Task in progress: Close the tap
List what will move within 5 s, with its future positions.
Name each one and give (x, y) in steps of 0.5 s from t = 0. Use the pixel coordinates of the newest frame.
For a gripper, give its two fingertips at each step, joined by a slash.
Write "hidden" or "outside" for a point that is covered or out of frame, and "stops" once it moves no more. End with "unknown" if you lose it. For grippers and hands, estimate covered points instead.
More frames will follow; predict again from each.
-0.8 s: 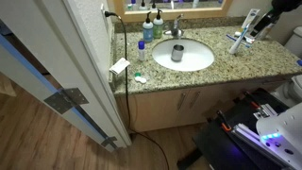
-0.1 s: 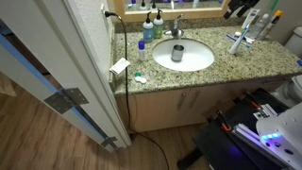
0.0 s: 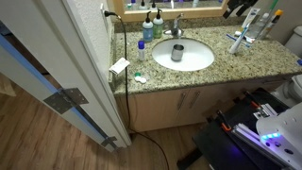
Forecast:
gripper: (237, 15)/(226, 17) (230, 21)/(217, 22) (214, 10)/(201, 5) (206, 9)/(193, 2) (198, 2)/outside (194, 7)/(182, 1) (193, 8)/(180, 4) (191, 17)/(179, 14) (188, 15)/(177, 12) (188, 18)/(176, 16) (185, 19)/(178, 18)

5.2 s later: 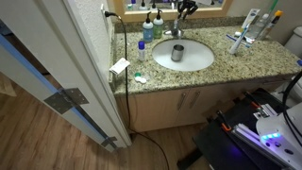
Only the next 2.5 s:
gripper: (183, 19)/(179, 18) (182, 19)/(179, 19) (182, 26)/(179, 26) (182, 27)/(178, 26) (192, 27)/(183, 26) (207, 5)/(194, 4)

